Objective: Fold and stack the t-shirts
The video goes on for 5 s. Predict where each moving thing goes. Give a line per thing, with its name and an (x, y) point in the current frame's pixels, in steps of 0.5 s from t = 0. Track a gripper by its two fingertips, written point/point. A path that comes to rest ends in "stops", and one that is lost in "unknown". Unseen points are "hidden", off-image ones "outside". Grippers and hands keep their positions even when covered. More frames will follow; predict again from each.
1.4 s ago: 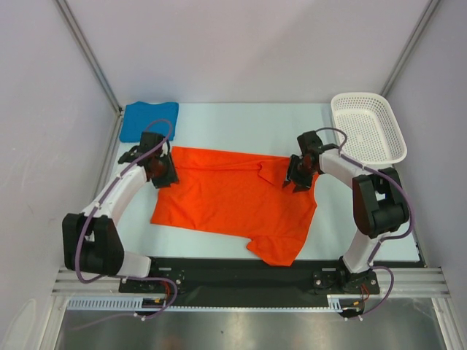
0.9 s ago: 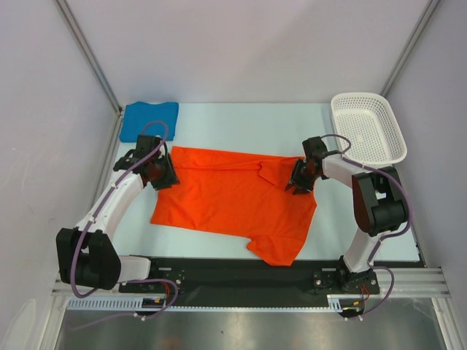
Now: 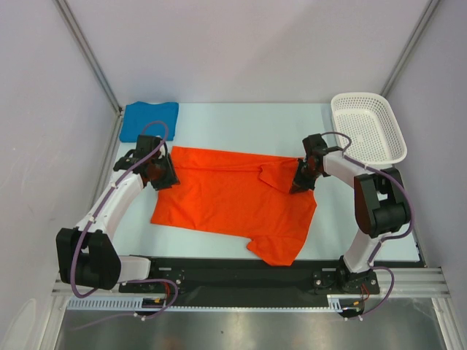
robot's left gripper: (172, 185)/(179, 183) (172, 185)/(179, 182) (173, 186)/(180, 183) (177, 192)/(184, 189) (177, 192)/(185, 189) (178, 188)/(185, 185) (178, 188)/(185, 186) (178, 194)/(185, 191) (177, 198)/(184, 195) stops
robot's right gripper: (291, 192)/(291, 192) (291, 196)/(294, 197) (280, 227)/(291, 227) (283, 263)/(297, 266) (274, 251)/(276, 252) (273, 210)/(283, 215) (259, 225)/(275, 228) (256, 217)/(270, 222) (258, 223)/(270, 228) (258, 225)/(265, 228) (269, 233)/(269, 233)

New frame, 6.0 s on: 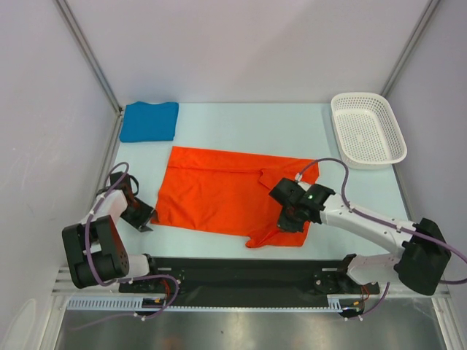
orange t-shirt: (239, 196) (239, 192) (239, 187) (240, 184) (241, 182) (241, 180) (242, 179) stops
robot's left gripper: (151, 229)/(156, 222) (151, 223)/(151, 223) (150, 204)/(150, 204) (152, 194)/(152, 193) (157, 176)/(158, 176) (167, 170)/(169, 169) (168, 168)/(169, 168) (169, 163)/(170, 163) (169, 164)/(170, 164) (163, 164)/(173, 161) (154, 177)/(171, 169)
robot's right gripper: (282, 229)/(282, 229) (298, 227)/(298, 227) (307, 211)/(307, 211) (311, 198)/(311, 198) (312, 190)/(312, 190) (311, 179)/(311, 179) (311, 175)/(311, 175) (311, 169)/(311, 169) (310, 167)/(310, 167) (310, 165)/(310, 165) (308, 152)/(321, 158)

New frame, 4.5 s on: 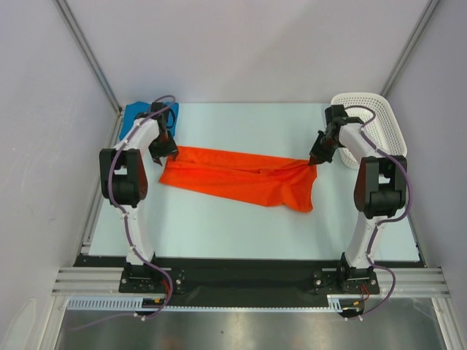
robot's left gripper: (162, 164)/(173, 160) (154, 180)/(171, 172) (158, 178)/(174, 173) (162, 175)/(171, 173) (164, 178)/(171, 175) (167, 182)/(167, 182) (162, 187)/(162, 187) (152, 181)/(163, 177) (164, 166)/(170, 163) (175, 172)/(180, 169) (170, 174)/(180, 168)
robot's right gripper: (310, 164)/(310, 164) (308, 153)/(322, 159) (305, 194)/(316, 198) (312, 199)/(316, 202) (306, 202)/(315, 206) (308, 206)/(308, 206) (313, 206)/(313, 206) (311, 181)/(322, 186) (299, 165)/(307, 168) (298, 165)/(299, 166) (298, 167)/(300, 167)

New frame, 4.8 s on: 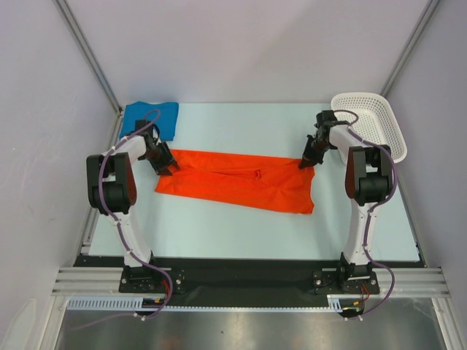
orange t-shirt: (238, 180) (238, 180) (238, 180) (238, 180) (238, 180) (238, 180) (238, 177) (238, 174) (238, 170) (235, 164) (234, 163)
robot's left gripper: (171, 174)/(179, 169) (171, 161)/(183, 156) (182, 154)/(193, 152) (181, 153)/(191, 154) (178, 157)/(190, 159) (173, 150)/(197, 146) (188, 174)/(207, 163) (179, 175)/(201, 167) (169, 161)/(193, 155) (168, 170)/(192, 166) (152, 163)/(177, 156)
robot's right gripper: (299, 167)/(300, 167) (300, 162)/(306, 164) (294, 174)/(302, 175) (292, 196)/(298, 198) (289, 190)/(296, 193) (277, 169)/(298, 181) (274, 172)/(292, 186) (277, 178)/(295, 192) (270, 156)/(290, 161) (259, 144)/(280, 144) (223, 148)/(243, 141)

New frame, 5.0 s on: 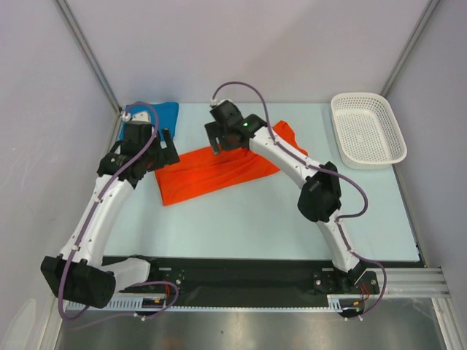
orange t-shirt: (234, 163) (234, 163) (234, 163) (234, 163) (234, 163) (235, 164) (245, 170) (252, 180) (255, 191) stops
robot's left gripper: (151, 163)/(175, 155) (130, 165)/(156, 154) (134, 164)/(158, 155) (155, 159)/(160, 157) (166, 166)/(171, 164) (164, 179)/(170, 177) (178, 192)/(184, 191) (207, 234)/(213, 234) (226, 201)/(242, 202) (265, 144)/(272, 146) (274, 149)/(278, 149)
robot's right gripper: (218, 149)/(237, 143) (192, 183)/(200, 180) (192, 200)/(200, 195) (195, 194)/(206, 189) (185, 180)/(196, 175) (192, 192)/(202, 187) (210, 202)/(220, 197) (247, 228)/(257, 221) (267, 196)/(284, 195) (292, 143)/(304, 147) (304, 145)/(317, 149)

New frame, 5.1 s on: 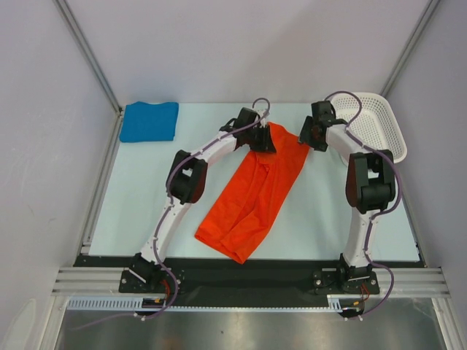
orange t-shirt: (255, 191) (253, 187) (247, 180) stops
robot's left gripper: (272, 152)/(276, 151) (257, 141)/(261, 139) (237, 130)/(246, 125) (216, 117)/(229, 115) (234, 207)/(241, 210) (232, 222)/(238, 224) (234, 227)/(237, 228) (235, 230)/(235, 230) (233, 239)/(233, 239) stops
robot's right gripper: (302, 144)/(315, 149) (287, 134)/(300, 138) (266, 123)/(281, 127) (284, 130)/(305, 135) (267, 206)/(282, 208) (262, 221)/(275, 223) (263, 220)/(276, 223) (262, 221)/(274, 223) (260, 227)/(268, 228) (249, 235)/(249, 235) (255, 246)/(255, 246)

